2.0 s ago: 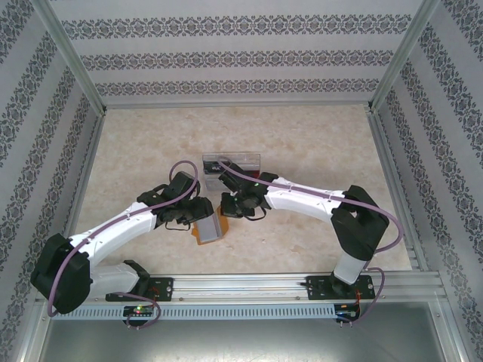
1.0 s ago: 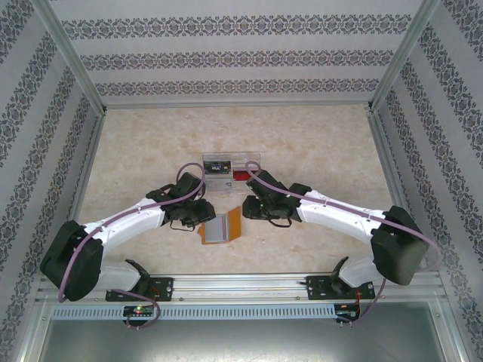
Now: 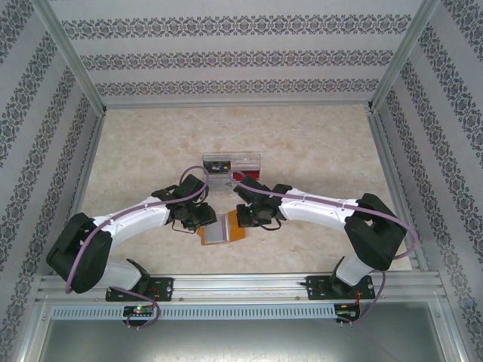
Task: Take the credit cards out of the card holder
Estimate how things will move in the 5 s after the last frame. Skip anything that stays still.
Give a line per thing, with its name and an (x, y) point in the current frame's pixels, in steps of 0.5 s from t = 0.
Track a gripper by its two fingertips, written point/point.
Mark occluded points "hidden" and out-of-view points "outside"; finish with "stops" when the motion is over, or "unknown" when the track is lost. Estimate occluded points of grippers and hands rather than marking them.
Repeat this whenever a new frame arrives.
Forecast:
robot's left gripper: (207, 223)/(214, 221) (206, 226)/(213, 224) (209, 227)/(218, 224) (216, 225)/(225, 222) (208, 224)/(217, 221) (205, 227)/(214, 224) (206, 229)/(215, 226) (209, 229)/(226, 224) (213, 226)/(232, 221) (209, 224)/(230, 220) (206, 225)/(226, 221)

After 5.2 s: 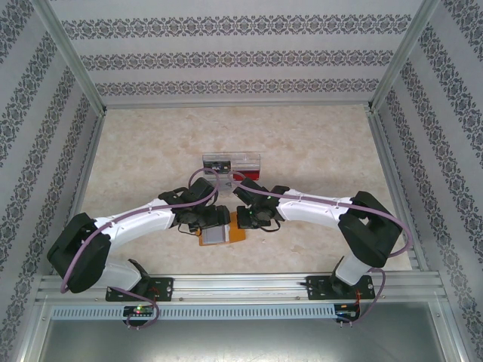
red credit card: hidden hidden (220, 231) (218, 231) (217, 231) (217, 230) (217, 230) (217, 230) (221, 230) (225, 229) (229, 228)
robot's left gripper: (206, 225)/(226, 221) (206, 228)/(226, 224) (212, 228)/(232, 223) (211, 227)/(233, 222) (209, 222)/(223, 219) (207, 230)/(211, 229) stops
robot's right gripper: (243, 224)/(244, 224) (244, 224)/(244, 224) (244, 224)/(244, 224) (244, 225)/(247, 225) (245, 213)/(251, 213) (227, 223)/(231, 224) (224, 227)/(228, 227) (224, 228)/(226, 228) (228, 228)/(229, 228) stops

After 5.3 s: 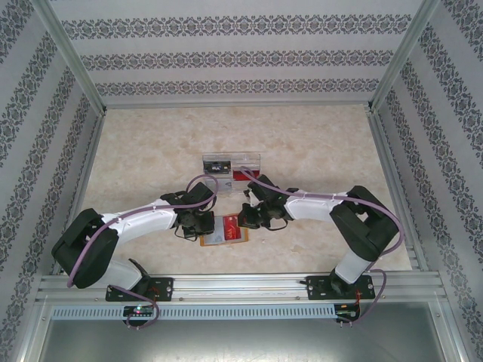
red credit card: (232, 228) (246, 213) (253, 192) hidden hidden hidden hidden (246, 176) stops
robot's left gripper: (209, 232)/(209, 232) (208, 226)/(213, 225) (184, 202)/(210, 197) (172, 196)/(199, 190) (166, 197)/(193, 190) (164, 198)/(192, 191) (163, 199)/(191, 192) (164, 202)/(192, 194) (179, 209)/(204, 203) (196, 218)/(213, 214) (203, 228)/(213, 226)
robot's right gripper: (239, 225)/(240, 225) (250, 212)/(250, 212) (253, 181)/(254, 180) (244, 176)/(244, 176) (243, 175)/(243, 175) (245, 174)/(246, 173) (245, 168)/(246, 162) (247, 164)/(249, 158) (247, 186)/(256, 182) (244, 223)/(254, 222) (244, 225)/(247, 225)

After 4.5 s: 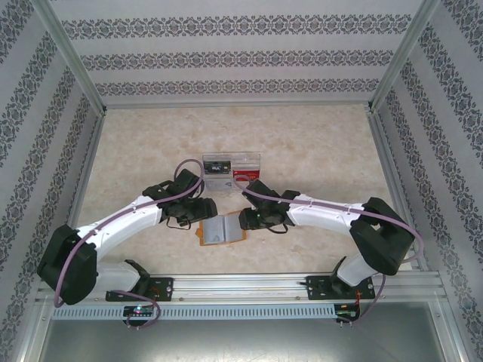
robot's left gripper: (196, 218)/(213, 214) (203, 228)/(213, 226) (205, 232)/(214, 230) (208, 232)/(225, 227) (212, 228)/(234, 224) (214, 226)/(233, 223) (205, 228)/(210, 227) (204, 234)/(207, 233) stops
robot's right gripper: (244, 222)/(254, 221) (244, 224)/(247, 224) (243, 228)/(245, 228) (243, 228)/(245, 228) (243, 228)/(245, 228) (244, 224)/(252, 224) (227, 223)/(231, 223) (220, 230)/(224, 230) (221, 231)/(225, 231) (223, 230)/(227, 231) (225, 229)/(230, 230)

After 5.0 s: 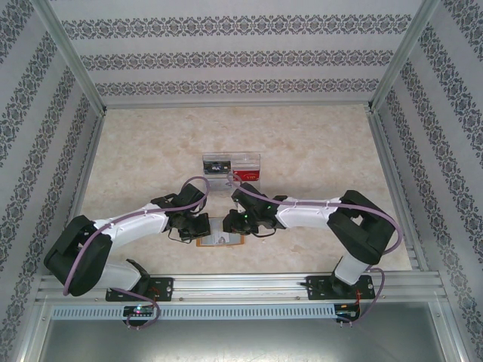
white credit card: (220, 232) (221, 232) (220, 232) (228, 230) (237, 218) (240, 204) hidden hidden hidden hidden hidden
robot's left gripper: (206, 234)/(208, 234) (207, 234)/(208, 234) (207, 234)/(208, 234) (208, 233)/(208, 233) (205, 232)/(206, 232) (185, 219)/(209, 212) (156, 218)/(182, 207) (144, 226)/(170, 213) stops
robot's right gripper: (225, 229)/(230, 230) (227, 231)/(231, 232) (228, 231)/(228, 231) (235, 231)/(236, 231) (244, 224)/(244, 224) (243, 192)/(243, 191) (229, 182)/(229, 182) (220, 182)/(220, 181) (219, 184)/(219, 184) (221, 183)/(222, 179) (222, 183)/(224, 174)

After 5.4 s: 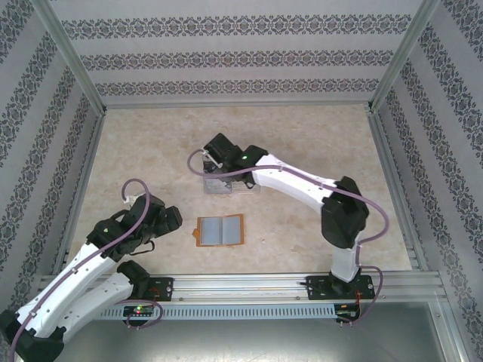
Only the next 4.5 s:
robot's left gripper: (148, 227)/(175, 217) (167, 223)/(192, 217) (182, 232)/(197, 225) (189, 232)/(201, 225) (199, 231)/(210, 226) (203, 232)/(213, 228) (207, 232)/(217, 228) (216, 227)/(227, 223) (204, 230)/(216, 226) (200, 235)/(213, 231)
robot's right gripper: (225, 170)/(232, 161) (242, 190)/(252, 187) (238, 222)/(247, 221) (235, 230)/(242, 229) (237, 227)/(244, 226) (241, 230)/(246, 230) stops

